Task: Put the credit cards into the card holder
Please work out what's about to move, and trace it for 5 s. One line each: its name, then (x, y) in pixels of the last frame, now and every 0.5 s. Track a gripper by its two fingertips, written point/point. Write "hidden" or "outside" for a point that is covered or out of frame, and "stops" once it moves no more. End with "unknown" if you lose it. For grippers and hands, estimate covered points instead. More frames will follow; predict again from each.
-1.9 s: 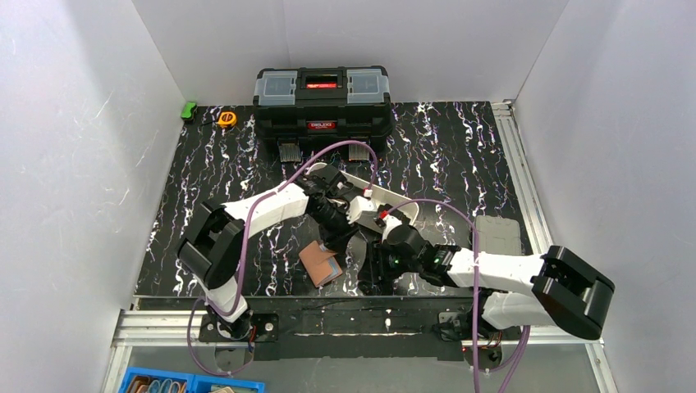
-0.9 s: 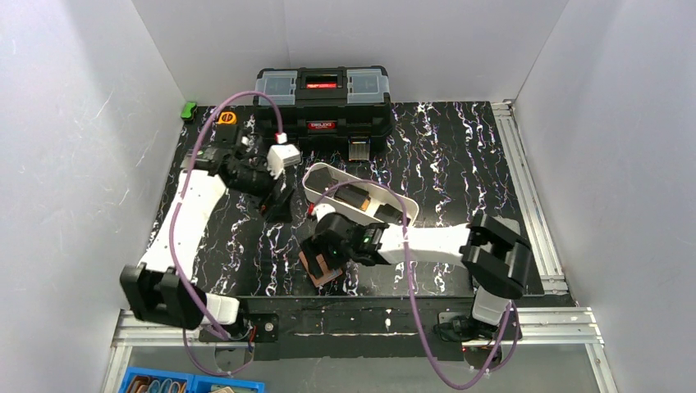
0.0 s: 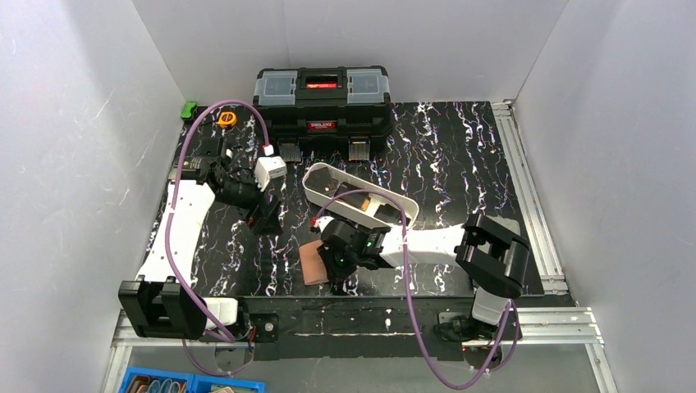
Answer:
brown leather card holder: (316, 262) (315, 262) (314, 262) (314, 262) (314, 262) (313, 262) (312, 262) (310, 264) (312, 263) (321, 249) (322, 249)
left gripper: (257, 232)/(280, 231) (253, 231)/(276, 229) (249, 230)/(273, 227) (247, 230)/(269, 226) (245, 229)/(266, 225) (243, 224)/(265, 221) (241, 218)/(263, 215) (239, 224)/(259, 219) (237, 231)/(256, 222) (237, 227)/(255, 218) (238, 224)/(255, 215)
right gripper: (324, 264)/(334, 281) (317, 255)/(332, 275) (312, 249)/(329, 267) (311, 251)/(325, 257) (310, 253)/(322, 249) (311, 253)/(323, 249) (312, 252)/(324, 249) (312, 253)/(321, 250) (312, 248)/(319, 246) (303, 230)/(318, 234) (305, 234)/(320, 238)

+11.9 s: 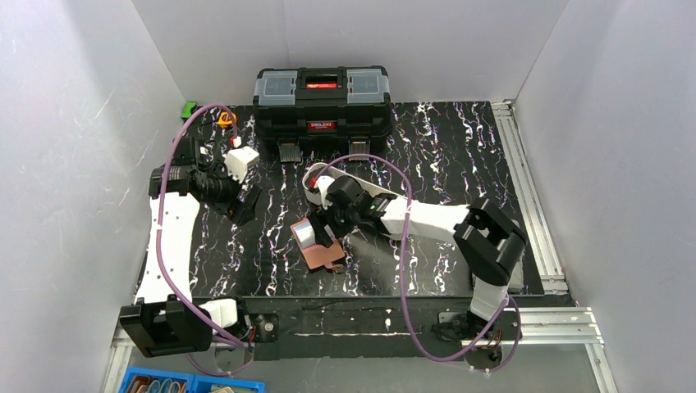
brown leather card holder: (318, 243) (316, 245) (314, 246) (313, 248) stops
left gripper: (238, 225)/(256, 216) (244, 228)/(260, 219) (250, 231)/(264, 223) (256, 234)/(268, 226) (262, 236)/(273, 229) (268, 239)/(277, 232) (273, 242)/(281, 236) (277, 244)/(284, 237) (276, 242)/(283, 235) stops
right gripper: (318, 240)/(329, 245) (320, 244)/(331, 250) (322, 249)/(332, 254) (324, 253)/(334, 258) (326, 258)/(335, 262) (328, 262)/(337, 267) (330, 266)/(338, 271) (332, 268)/(339, 273) (332, 266)/(340, 270) stops

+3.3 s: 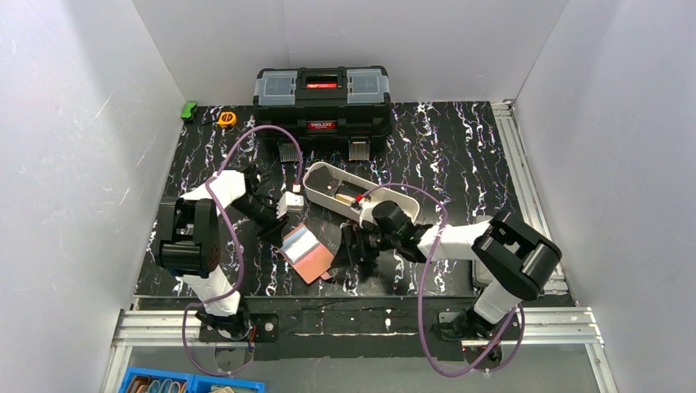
left gripper: (277, 244)/(284, 238) (277, 242)/(283, 236) (276, 241)/(282, 234) (276, 239)/(282, 233) (275, 237)/(281, 231) (274, 235)/(280, 229) (274, 233)/(280, 228) (273, 231)/(279, 226) (273, 229)/(278, 224) stops
right gripper: (332, 269)/(339, 274) (332, 267)/(340, 271) (332, 264)/(340, 268) (333, 261)/(340, 266) (333, 258)/(340, 263) (334, 256)/(340, 260) (334, 253)/(341, 258) (334, 250)/(341, 255) (335, 247)/(341, 252) stops

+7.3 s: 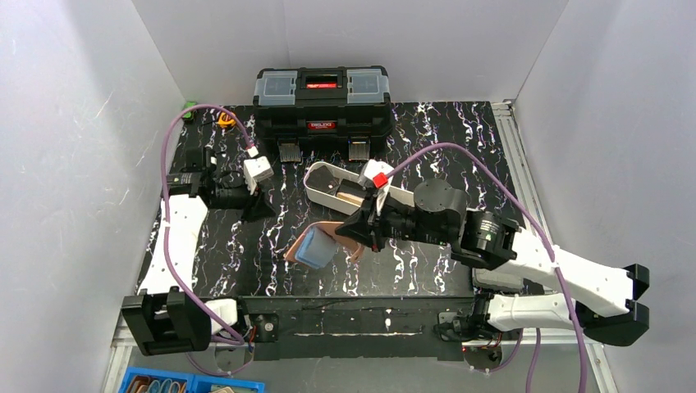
brown leather card holder: (322, 244) (317, 247) (313, 249) (308, 252) (304, 254) (299, 256) (297, 259) (296, 262) (307, 259) (315, 259) (320, 264)
left gripper: (269, 217)/(274, 213) (267, 224)/(273, 220) (266, 231)/(272, 227) (265, 238)/(271, 234) (264, 246)/(270, 240) (263, 253)/(269, 247) (267, 257)/(273, 251) (274, 260)/(279, 252) (291, 256)/(299, 248) (304, 254)/(313, 247) (310, 255)/(319, 249)
right gripper: (337, 229)/(343, 235) (332, 233)/(338, 238) (327, 236)/(333, 242) (321, 240)/(328, 246) (316, 244)/(323, 250) (311, 247)/(318, 254) (305, 248)/(313, 254) (298, 248)/(308, 253) (318, 248)/(326, 254) (331, 248)/(338, 254) (334, 246)/(343, 253)

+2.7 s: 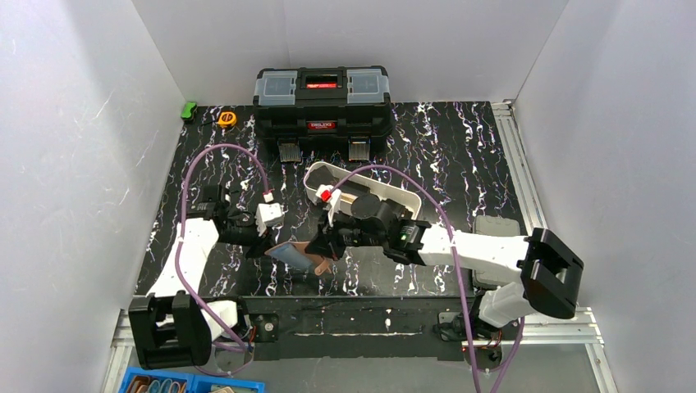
brown leather card holder: (298, 257) (297, 260) (299, 262) (311, 258) (317, 261) stops
left gripper: (262, 255)/(269, 250) (269, 258)/(275, 251) (279, 259)/(285, 251) (298, 254)/(306, 247) (306, 254)/(315, 248) (310, 257)/(319, 250) (312, 263)/(320, 255) (312, 264)/(321, 256) (310, 261)/(321, 253) (300, 256)/(309, 250) (297, 257)/(306, 252)
right gripper: (309, 249)/(316, 255) (303, 248)/(311, 254) (304, 248)/(313, 253) (325, 248)/(332, 254) (332, 247)/(340, 253) (335, 250)/(345, 257) (340, 261)/(352, 268) (341, 264)/(353, 272) (339, 262)/(351, 270) (332, 258)/(342, 266) (325, 255)/(334, 263)

